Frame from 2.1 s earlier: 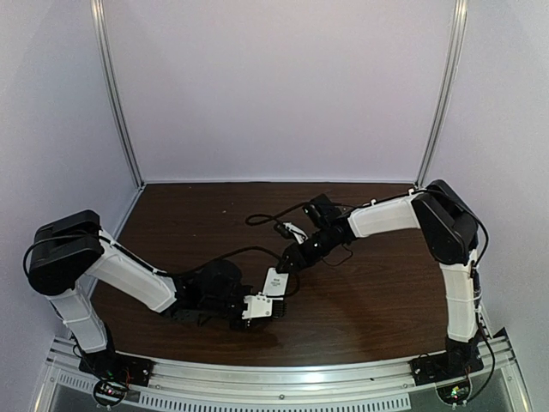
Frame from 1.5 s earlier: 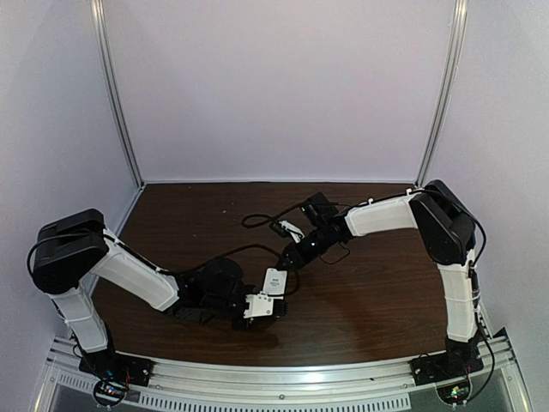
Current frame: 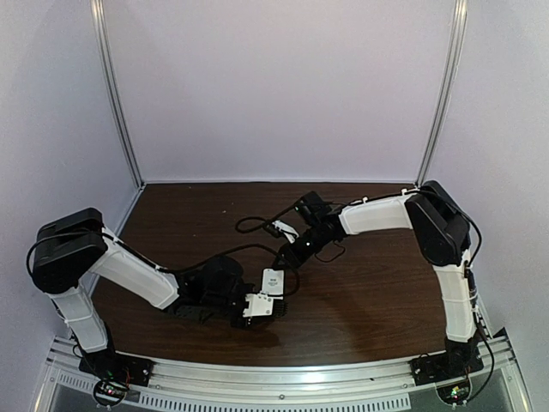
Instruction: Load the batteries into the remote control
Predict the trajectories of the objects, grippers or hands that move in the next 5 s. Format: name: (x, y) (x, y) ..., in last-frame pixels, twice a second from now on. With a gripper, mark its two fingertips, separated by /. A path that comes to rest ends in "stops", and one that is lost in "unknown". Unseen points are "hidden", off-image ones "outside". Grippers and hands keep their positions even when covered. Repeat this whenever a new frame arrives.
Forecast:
robot's left gripper: (273, 307)/(273, 313) (276, 308)/(276, 313) (278, 300)/(277, 312) (243, 256)/(251, 273) (211, 271)/(220, 275) (209, 288)/(215, 290) (216, 280)/(227, 285) (221, 285)/(233, 291) (225, 283)/(237, 290) (217, 274)/(233, 282) (218, 290)/(230, 293)
robot's right gripper: (274, 270)/(275, 269) (272, 270)/(273, 270) (272, 271)/(273, 270) (287, 285)/(290, 283) (293, 290)/(298, 289) (291, 284)/(299, 283) (292, 285)/(299, 284) stops

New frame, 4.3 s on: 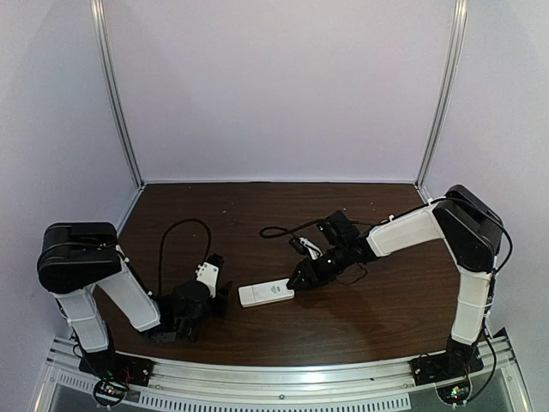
robot's left gripper: (216, 276)/(231, 282) (219, 274)/(232, 279) (226, 303)/(234, 305) (234, 298)/(239, 299) (239, 298)/(244, 298) (241, 295)/(243, 295) (241, 292)/(244, 292) (231, 268)/(249, 274) (262, 273)/(274, 295) (268, 283)/(274, 303) (270, 281)/(274, 297)
robot's right gripper: (288, 287)/(295, 286) (288, 287)/(296, 286) (288, 287)/(295, 286) (288, 286)/(294, 286) (287, 286)/(293, 285) (289, 287)/(292, 287) (290, 288)/(293, 288) (296, 271)/(305, 271) (317, 243)/(329, 244) (325, 239)/(337, 241) (336, 222)/(348, 225)

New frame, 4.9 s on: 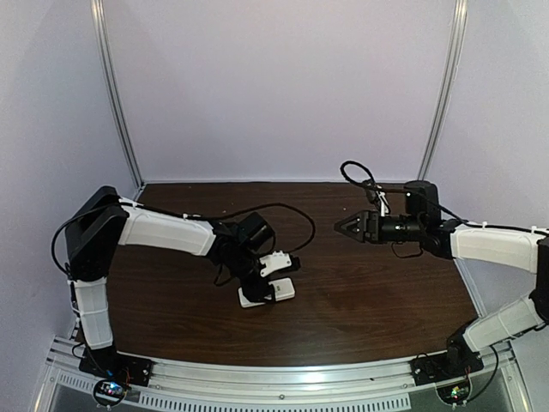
white remote control: (266, 293) (290, 224) (293, 218) (295, 216) (307, 202) (326, 248) (334, 272) (337, 281) stops
robot's left gripper: (269, 285)/(274, 301) (292, 215)/(296, 233) (299, 208)/(296, 226) (302, 207)/(298, 224) (287, 197)/(290, 221) (235, 193)/(255, 207) (226, 207)/(248, 219) (226, 216)/(249, 228) (223, 219)/(247, 229) (203, 192)/(226, 193) (179, 232)/(203, 231)
robot's right gripper: (335, 226)/(347, 229) (332, 207)/(334, 198) (306, 210)/(304, 186) (297, 211)/(298, 194) (302, 197)/(307, 185) (316, 239)/(331, 233) (324, 270)/(340, 263) (321, 277)/(337, 269) (314, 276)/(336, 265) (319, 215)/(345, 211) (355, 240)/(379, 240)

